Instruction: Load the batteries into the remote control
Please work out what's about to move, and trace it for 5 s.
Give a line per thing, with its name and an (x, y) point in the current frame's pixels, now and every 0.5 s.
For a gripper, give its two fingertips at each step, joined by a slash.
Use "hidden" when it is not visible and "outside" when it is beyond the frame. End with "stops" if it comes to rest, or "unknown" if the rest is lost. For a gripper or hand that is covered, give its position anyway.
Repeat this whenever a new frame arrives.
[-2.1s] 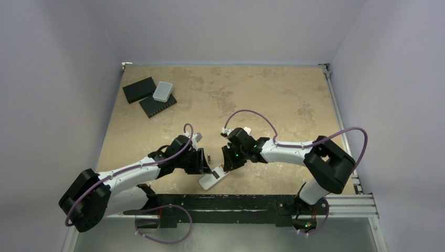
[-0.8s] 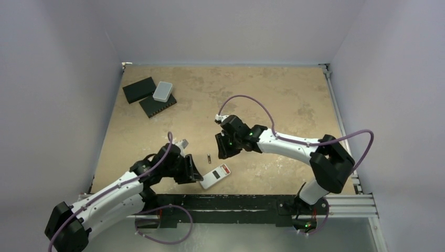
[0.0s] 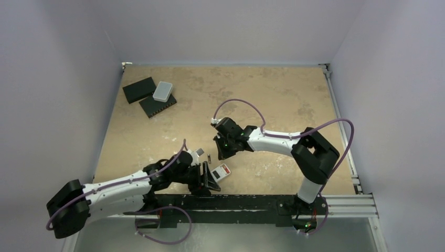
white remote control: (215, 176) (215, 176) (215, 175) (217, 174) (222, 173) (226, 171) stops
robot's left gripper: (212, 193)/(220, 189) (215, 189)/(224, 185) (211, 187)/(220, 184) (213, 182)/(223, 180) (218, 179)/(228, 178) (221, 174)/(231, 175) (215, 166)/(225, 167) (197, 150)/(211, 151) (181, 147)/(197, 148) (175, 146)/(192, 148) (175, 146)/(191, 149)
robot's right gripper: (220, 158)/(220, 158) (223, 161)/(223, 161) (227, 165)/(227, 165) (232, 175)/(232, 175) (234, 179)/(234, 179) (237, 177)/(237, 177) (234, 164)/(238, 162) (221, 152)/(228, 149) (210, 151)/(217, 147) (208, 157)/(216, 153) (206, 162)/(214, 157)

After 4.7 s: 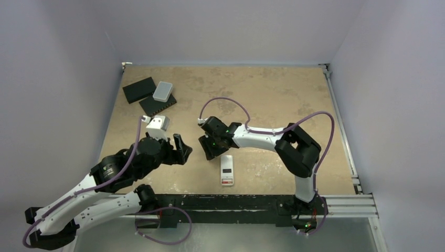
robot's right gripper: (208, 158)/(216, 154) (205, 163)/(213, 159) (202, 168)/(210, 164) (197, 166)/(205, 162) (193, 162)/(201, 158) (199, 159)/(206, 152) (206, 158)/(212, 150) (207, 162)/(212, 155) (208, 160)/(212, 155) (209, 159)/(210, 158) (213, 160)/(213, 160)

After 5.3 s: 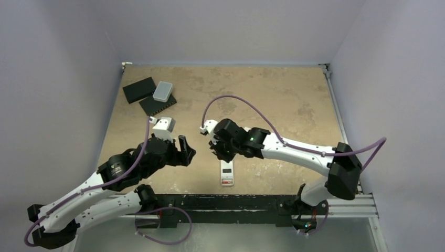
robot's left gripper: (179, 148)/(195, 151) (188, 158)/(204, 158) (198, 173)/(209, 171) (195, 172)/(205, 169) (191, 172)/(201, 169) stops
robot's right gripper: (220, 156)/(220, 156) (238, 156)/(238, 156) (238, 168)/(238, 168) (237, 177)/(237, 177) (237, 180)/(237, 180) (234, 180)/(234, 180) (232, 180)/(232, 179) (233, 181)/(233, 179) (232, 182)/(232, 179) (231, 182)/(231, 178) (225, 176)/(226, 171)

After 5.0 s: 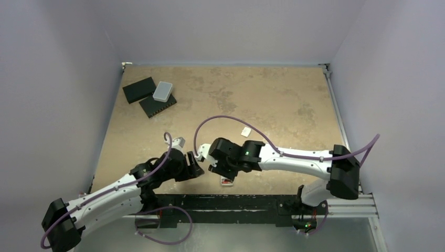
robot's left gripper: (192, 174)/(203, 171) (198, 176)/(209, 173) (208, 177)/(218, 175) (209, 177)/(218, 175) (209, 177)/(218, 176) (209, 177)/(218, 176) (212, 176)/(220, 175) (215, 175)/(223, 174) stops
robot's right gripper: (225, 175)/(226, 170) (230, 167)/(235, 164) (233, 175)/(237, 174) (231, 176)/(235, 176) (230, 175)/(233, 174) (231, 172)/(235, 172) (232, 174)/(235, 173) (231, 173)/(234, 173) (230, 174)/(234, 174) (231, 177)/(234, 176) (231, 178)/(235, 178)

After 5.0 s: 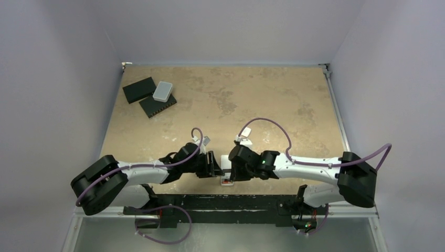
robot's left gripper: (217, 174)/(224, 173) (218, 179)/(224, 178) (219, 180)/(225, 179) (220, 179)/(224, 179) (221, 180)/(223, 179) (222, 180)/(223, 179) (222, 180)/(223, 180) (222, 180)/(223, 180) (222, 180)/(223, 180) (224, 174)/(225, 174) (223, 162)/(227, 162)

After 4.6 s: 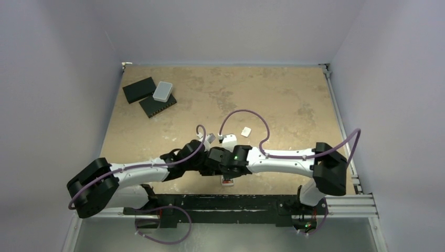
small dark battery: (227, 180) (227, 180) (227, 180) (227, 180) hidden hidden hidden hidden (236, 171) stops
robot's left gripper: (224, 172)/(224, 172) (225, 156)/(232, 157) (239, 154)/(248, 156) (240, 157)/(248, 158) (233, 154)/(240, 156) (225, 155)/(233, 156) (218, 158)/(225, 160) (208, 151)/(216, 152) (197, 139)/(211, 142) (189, 135)/(206, 140) (189, 138)/(207, 147)
robot's right gripper: (229, 173)/(232, 172) (234, 176)/(240, 175) (234, 180)/(239, 179) (228, 181)/(228, 181) (217, 182)/(217, 182) (224, 181)/(224, 181) (232, 179)/(232, 179) (232, 169)/(235, 168) (234, 142)/(251, 136) (239, 140)/(255, 127) (243, 136)/(257, 124)

